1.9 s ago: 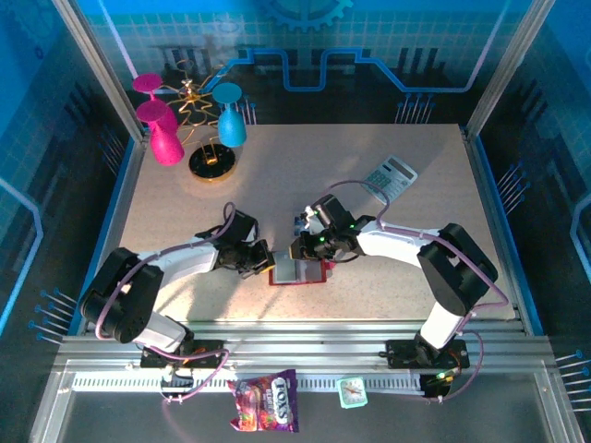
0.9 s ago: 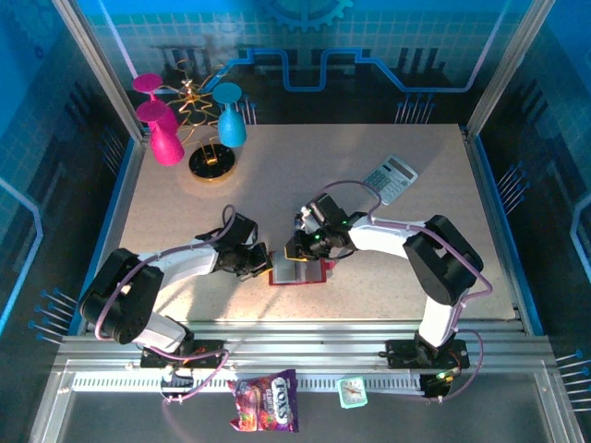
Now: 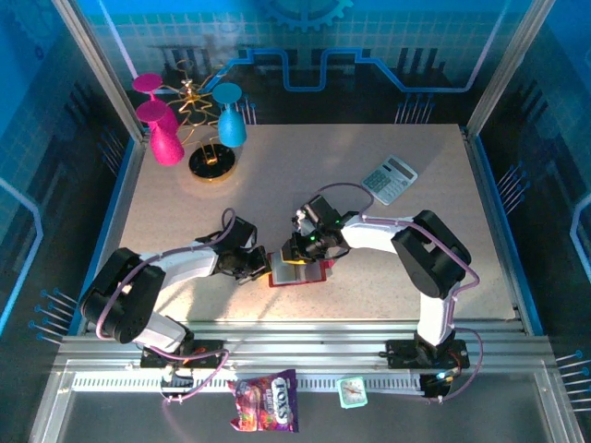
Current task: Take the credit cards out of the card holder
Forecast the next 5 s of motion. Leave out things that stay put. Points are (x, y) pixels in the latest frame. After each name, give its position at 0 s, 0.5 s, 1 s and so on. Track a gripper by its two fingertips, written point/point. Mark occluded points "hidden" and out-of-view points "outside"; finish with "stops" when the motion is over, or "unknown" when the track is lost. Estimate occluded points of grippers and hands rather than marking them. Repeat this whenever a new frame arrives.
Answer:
robot's left gripper: (269, 272)/(269, 272) (269, 271)/(270, 271) (269, 271)/(270, 271) (270, 270)/(270, 270) (269, 270)/(270, 270) (270, 262)/(271, 261) (274, 259)/(281, 254) (275, 266)/(284, 260) (278, 265)/(284, 261) stops

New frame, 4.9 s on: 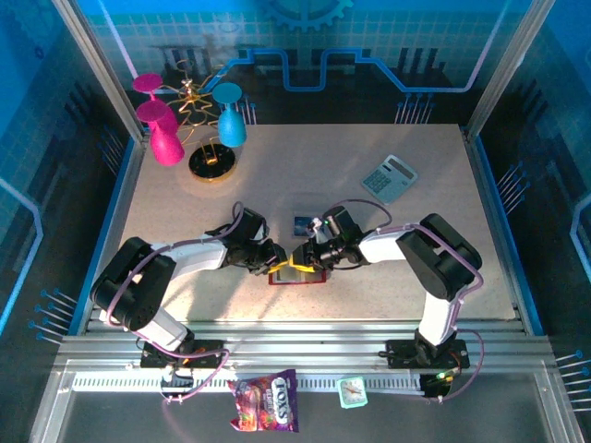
robot's left gripper: (281, 265)/(286, 262) (282, 263)/(287, 260) (285, 255)/(291, 251) (294, 249)/(301, 245) (304, 251)/(313, 246) (306, 263)/(317, 257) (308, 262)/(319, 257) (305, 249)/(315, 243) (286, 258)/(297, 251) (280, 268)/(288, 263) (281, 266)/(286, 263)
robot's right gripper: (291, 264)/(296, 266) (300, 256)/(306, 258) (309, 254)/(315, 256) (318, 247)/(324, 250) (326, 246)/(333, 249) (332, 248)/(338, 250) (332, 248)/(339, 251) (326, 246)/(333, 249) (308, 255)/(315, 257) (300, 262)/(306, 264) (294, 262)/(300, 263)

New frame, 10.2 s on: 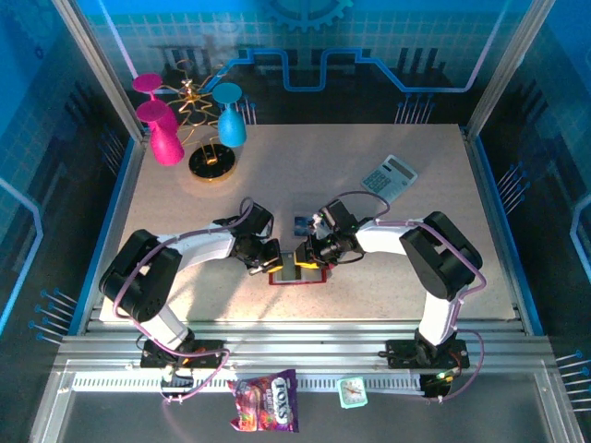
black credit card: (292, 266) (292, 266) (292, 266) (292, 266) (293, 266) (298, 265) (307, 265) (307, 265) (307, 263) (308, 260) (312, 255)
robot's right gripper: (296, 262)/(302, 264) (298, 262)/(304, 265) (298, 263)/(303, 265) (300, 264)/(302, 266) (302, 265)/(303, 265) (308, 264)/(309, 264) (317, 263)/(318, 263) (316, 262)/(318, 263) (311, 263)/(314, 264) (311, 260)/(312, 261) (314, 255)/(314, 255)

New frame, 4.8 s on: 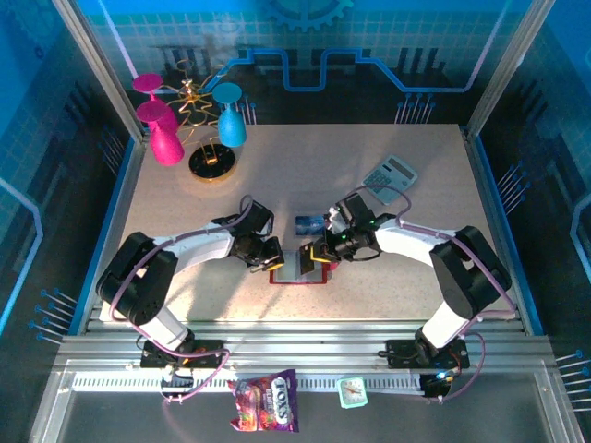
black credit card: (308, 258) (317, 250) (326, 243) (322, 225) (313, 207) (312, 207) (312, 210) stops
robot's left gripper: (280, 265)/(281, 264) (278, 263)/(280, 262) (274, 262)/(276, 261) (264, 258)/(268, 256) (259, 259)/(262, 257) stops
robot's right gripper: (313, 257)/(313, 257) (318, 248)/(318, 248) (329, 241)/(329, 241) (326, 224)/(326, 223) (317, 205)/(317, 204) (314, 202)/(314, 202) (314, 209)/(314, 208) (315, 213)/(315, 210) (315, 213)/(315, 206) (316, 214)/(318, 203) (318, 218)/(320, 206)

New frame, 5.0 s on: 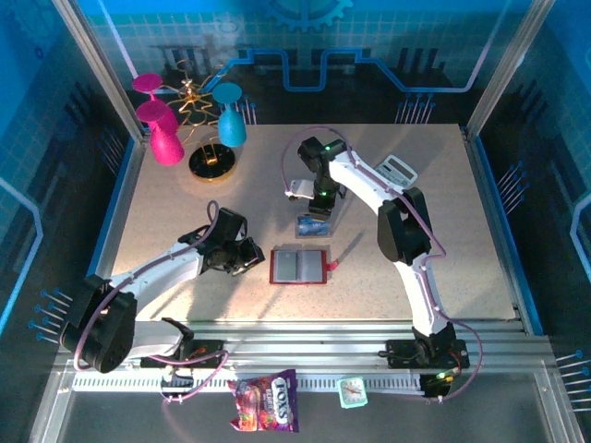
robot's right gripper: (318, 218)/(320, 206) (318, 200)/(321, 187) (319, 210)/(322, 196) (322, 216)/(326, 195) (319, 211)/(323, 191) (316, 199)/(321, 178) (314, 198)/(319, 177) (313, 203)/(318, 182) (319, 195)/(329, 176) (339, 222)/(353, 210) (335, 229)/(349, 220)

